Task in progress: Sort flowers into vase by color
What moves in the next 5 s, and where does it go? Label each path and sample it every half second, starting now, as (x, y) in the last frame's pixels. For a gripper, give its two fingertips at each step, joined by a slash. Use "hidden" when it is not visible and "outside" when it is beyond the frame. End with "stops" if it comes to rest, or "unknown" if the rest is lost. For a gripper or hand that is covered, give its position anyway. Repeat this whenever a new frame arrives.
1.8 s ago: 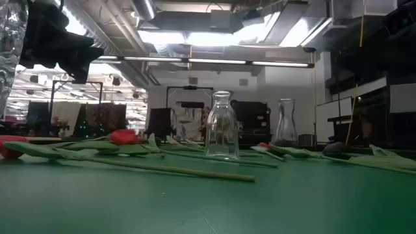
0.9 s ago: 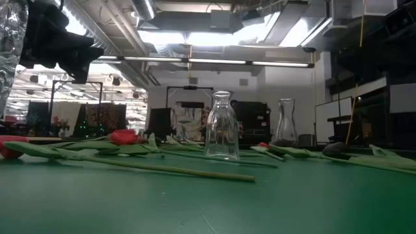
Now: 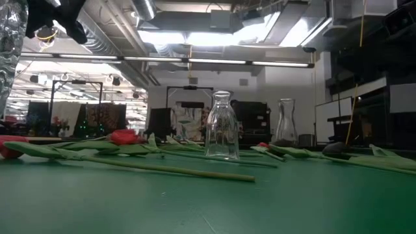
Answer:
red tulip: (105, 142) (105, 142) (105, 142) (105, 142) (105, 142) (105, 142) (103, 142) (101, 141) (131, 77) hidden hidden
red tulip: (101, 160) (101, 160) (101, 160) (101, 160) (101, 160) (101, 160) (101, 160) (101, 160) (133, 162) stops
robot's left gripper: outside outside outside (101, 59)/(102, 47) (86, 118)/(87, 115) (85, 139)/(86, 138) (82, 156)/(82, 157) (81, 149)/(81, 149) (130, 82)/(130, 82) outside outside
robot's right gripper: (355, 51)/(340, 60) (358, 27)/(341, 43) (341, 31)/(332, 48) (336, 36)/(330, 53) (335, 39)/(330, 54) (335, 40)/(330, 55) (335, 42)/(330, 58) (336, 44)/(330, 59) (336, 44)/(330, 59) (331, 50)/(329, 63) (331, 51)/(329, 64)

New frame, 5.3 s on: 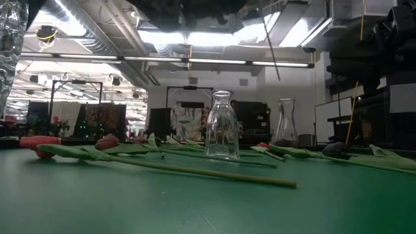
red tulip: (263, 19) (271, 42) (270, 53) (273, 71) (275, 82) (274, 85) (275, 85) (276, 87) stops
robot's left gripper: outside (269, 16)/(269, 16) (268, 31)/(269, 29) (263, 52)/(268, 50) (262, 47)/(267, 46) (255, 48)/(261, 46) (257, 50)/(263, 48) (254, 64)/(266, 60) (244, 86)/(260, 80) (253, 128)/(270, 122) (255, 132)/(273, 127)

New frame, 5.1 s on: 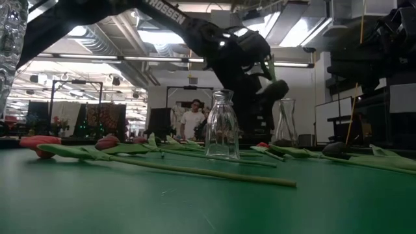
red tulip: (266, 151) (266, 151) (261, 150) (253, 150) (251, 143) (244, 132) (234, 105) (230, 89) (229, 117) (228, 145) (228, 150)
robot's left gripper: (256, 133)/(273, 128) (256, 152)/(274, 149) (258, 156)/(262, 155) (261, 149)/(261, 149) (257, 129)/(257, 129) (248, 128)/(248, 128) (231, 95)/(231, 95) (235, 46)/(235, 46) (231, 25)/(231, 25) (228, 87)/(236, 85) (235, 130)/(247, 128)
robot's right gripper: (334, 53)/(330, 65) (334, 55)/(330, 67) (336, 53)/(331, 66) (336, 53)/(331, 66) (336, 53)/(331, 66) (336, 52)/(331, 66) (336, 52)/(331, 65) (336, 19)/(330, 40) (332, 28)/(327, 49) (332, 31)/(327, 52) (332, 38)/(327, 58)

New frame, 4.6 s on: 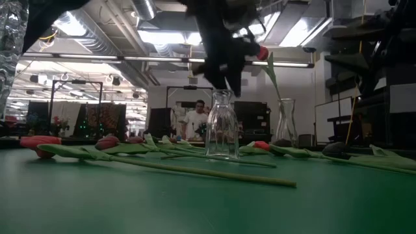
red tulip: (228, 150) (228, 150) (228, 150) (226, 150) (230, 148) (232, 137) (246, 99) (263, 55) (279, 11) (276, 11) (268, 30)
robot's left gripper: (227, 99)/(237, 97) (234, 137)/(246, 136) (228, 150)/(238, 150) (228, 157)/(233, 157) (236, 152)/(236, 152) (240, 136)/(240, 136) (236, 134)/(236, 134) (254, 77)/(254, 77) outside outside (262, 19)/(262, 19)
robot's right gripper: (332, 33)/(327, 53) (332, 39)/(327, 59) (333, 41)/(328, 61) (333, 43)/(328, 62) (333, 43)/(328, 62) (333, 42)/(328, 62) (333, 42)/(328, 62) (333, 44)/(328, 63) (333, 49)/(329, 68) stops

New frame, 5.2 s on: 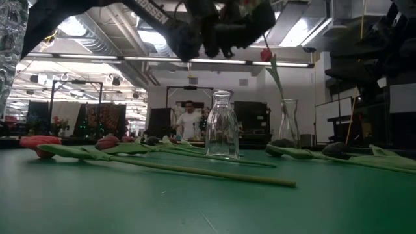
red tulip: (265, 40) (269, 52) (272, 64) (276, 76) (278, 85) stops
red tulip: (133, 162) (133, 162) (133, 162) (133, 162) (133, 162) (133, 162) (133, 162) (133, 162) (133, 162) (129, 158) (124, 130)
robot's left gripper: (265, 29)/(265, 29) (268, 36)/(268, 36) (278, 50)/(278, 50) (278, 65)/(284, 62) (267, 71)/(278, 66) (233, 61)/(242, 57) (176, 53)/(177, 47) (128, 86)/(115, 80) (89, 141)/(64, 141) (83, 158)/(71, 159) (78, 136)/(77, 136)
robot's right gripper: (331, 50)/(327, 68) (331, 51)/(328, 68) (331, 51)/(328, 68) (329, 54)/(327, 70) (329, 54)/(327, 70) (329, 55)/(327, 70) (329, 60)/(327, 75) stops

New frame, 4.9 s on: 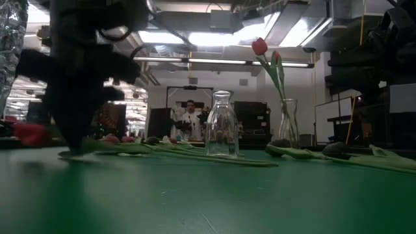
red tulip: (118, 146) (146, 67) (199, 54) (263, 12) (299, 3) (298, 5) (296, 6) (297, 9) (298, 5) (293, 12) (290, 22)
robot's left gripper: (76, 148)/(76, 148) (111, 67)/(110, 67) (166, 48)/(166, 48) (238, 8)/(238, 8) outside outside outside (263, 0)/(263, 0) outside stops
robot's right gripper: (329, 59)/(327, 74) (329, 54)/(327, 70) outside/(327, 1) outside outside/(288, 7) outside/(282, 24) outside/(308, 16) outside/(296, 24) outside/(291, 20) (294, 3)/(287, 33) (292, 20)/(291, 21)

